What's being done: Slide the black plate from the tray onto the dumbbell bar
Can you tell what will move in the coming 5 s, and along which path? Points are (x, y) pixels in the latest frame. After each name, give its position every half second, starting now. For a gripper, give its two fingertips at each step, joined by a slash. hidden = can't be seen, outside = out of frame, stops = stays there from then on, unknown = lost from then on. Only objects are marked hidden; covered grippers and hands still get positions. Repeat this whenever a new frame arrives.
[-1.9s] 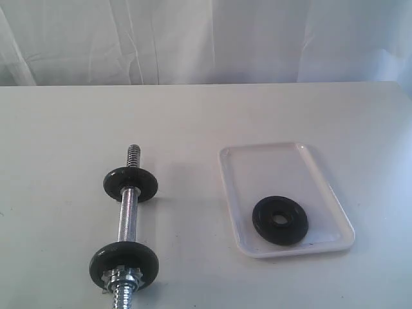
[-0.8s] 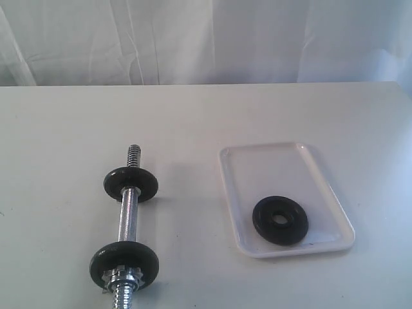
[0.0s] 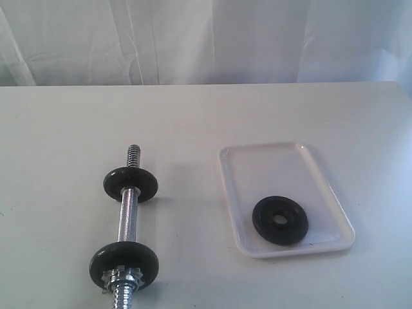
chrome dumbbell with black plates: (127, 224) (127, 224) (127, 224) (127, 224) (127, 224) (127, 224) (127, 224) (126, 225) (123, 228) (120, 230) (114, 242)
robot's left gripper: outside outside outside outside (16, 161)/(18, 161) (129, 156)/(132, 156) (124, 190)/(147, 189) (121, 216)/(168, 215) (145, 218)/(166, 217) (133, 210)/(151, 218) (131, 234)/(145, 250)

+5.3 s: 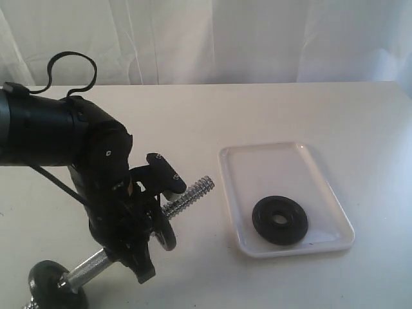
black weight plate: (280, 220) (280, 220) (280, 220) (280, 220) (280, 220) (280, 220) (280, 220) (277, 220) (274, 222) (274, 225) (267, 209)
chrome dumbbell with black plates: (107, 256) (114, 239) (115, 241) (117, 243) stops
robot's left gripper: (128, 241)/(140, 259) (132, 223)/(146, 239) (132, 225)/(146, 241) (135, 227)/(150, 242) stops
robot's right gripper: outside outside outside (332, 126)/(332, 126) (286, 192)/(286, 192) (259, 209)/(310, 183) (255, 239)/(305, 213) (255, 243)/(303, 215) (249, 249)/(299, 226) (250, 245)/(297, 224) (251, 214)/(300, 193)

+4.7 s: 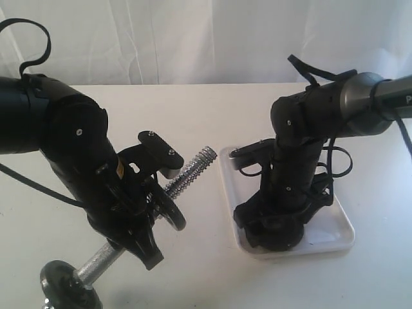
black weight plate: (275, 226) (262, 197) (250, 168) (240, 154) (234, 163) (228, 172) (214, 180) (208, 169) (204, 155) (203, 151) (205, 147)
chrome dumbbell with black plates: (117, 244) (115, 247) (112, 251) (111, 253) (111, 253) (111, 254) (103, 261) (110, 261) (121, 260) (128, 262) (134, 261)
robot's left gripper: (136, 227)/(151, 243) (137, 227)/(150, 244) (133, 237)/(143, 257) (135, 236)/(145, 255) (135, 235)/(145, 255) (135, 236)/(145, 256) (126, 245)/(136, 265) (131, 241)/(145, 258) (139, 245)/(155, 259) (145, 247)/(163, 260) (150, 248)/(169, 259)
robot's right gripper: (252, 244)/(299, 223) (255, 203)/(305, 180) (240, 157)/(287, 156) (217, 154)/(251, 169) (209, 163)/(242, 179) (204, 169)/(237, 189) (187, 180)/(222, 197) (180, 160)/(212, 181) (179, 153)/(210, 173) (179, 149)/(209, 169) (178, 144)/(208, 163)

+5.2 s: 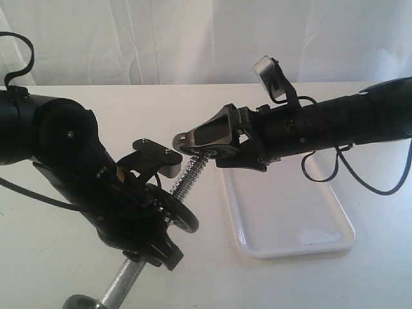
black weight plate: (206, 145) (209, 139) (210, 135) (212, 118) (227, 118) (225, 131) (219, 134) (217, 139) (215, 142) (207, 151) (194, 167)
chrome dumbbell with black plates: (136, 260) (141, 257) (144, 255) (151, 248) (151, 248) (150, 248) (148, 247) (148, 247) (148, 246) stops
robot's left gripper: (152, 247)/(170, 258) (156, 243)/(175, 254) (159, 240)/(177, 250) (168, 230)/(186, 240) (168, 230)/(186, 240) (166, 228)/(184, 237) (165, 228)/(183, 237) (165, 228)/(184, 237) (165, 226)/(184, 235) (165, 224)/(184, 232) (165, 223)/(184, 232)
robot's right gripper: (182, 142)/(210, 161) (186, 138)/(213, 157) (186, 134)/(212, 150) (186, 117)/(208, 138) (205, 110)/(226, 134) (209, 127)/(231, 154) (199, 126)/(223, 154) (198, 131)/(223, 158) (200, 134)/(224, 163) (184, 148)/(212, 174) (170, 163)/(201, 186)

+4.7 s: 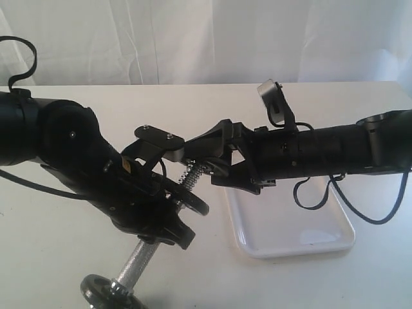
black weight plate: (201, 158) (187, 175) (184, 182) (181, 182) (163, 169) (160, 168) (162, 173) (164, 177) (164, 178) (168, 178) (170, 176)
chrome dumbbell with black plates: (149, 243) (148, 242) (147, 242) (144, 240) (133, 226) (136, 221) (140, 222) (142, 225) (141, 226) (147, 226) (145, 226)
robot's left gripper: (166, 223)/(184, 232) (164, 223)/(183, 231) (164, 223)/(183, 232) (164, 224)/(182, 233) (151, 214)/(170, 220) (148, 202)/(167, 203) (152, 209)/(171, 207) (152, 214)/(171, 212) (152, 215)/(171, 213) (150, 209)/(177, 207) (145, 219)/(174, 217)
robot's right gripper: (179, 154)/(208, 179) (163, 173)/(196, 193) (159, 176)/(195, 194) (187, 145)/(216, 167) (236, 113)/(251, 145) (257, 102)/(257, 102) (261, 86)/(261, 86) (261, 85)/(261, 85) (260, 85)/(260, 85) (247, 91)/(247, 91) (247, 90)/(247, 90)

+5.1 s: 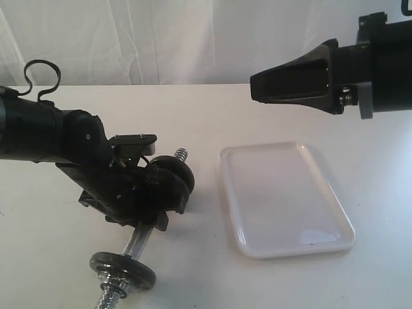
black weight plate: (170, 175) (169, 170) (167, 164) (166, 159) (170, 154) (173, 150) (179, 148) (185, 146) (188, 145) (181, 144) (178, 144)
chrome dumbbell with black plates: (144, 227) (149, 223) (153, 219) (158, 216) (165, 208) (173, 200) (176, 198) (179, 197) (179, 196) (170, 196) (167, 196)
robot's left gripper: (145, 223)/(172, 222) (149, 228)/(168, 226) (152, 228)/(171, 225) (165, 212)/(183, 206) (178, 196)/(194, 187) (179, 194)/(196, 185) (181, 194)/(199, 184) (183, 186)/(202, 174) (175, 190)/(205, 176) (172, 196)/(204, 184) (171, 197)/(203, 185)

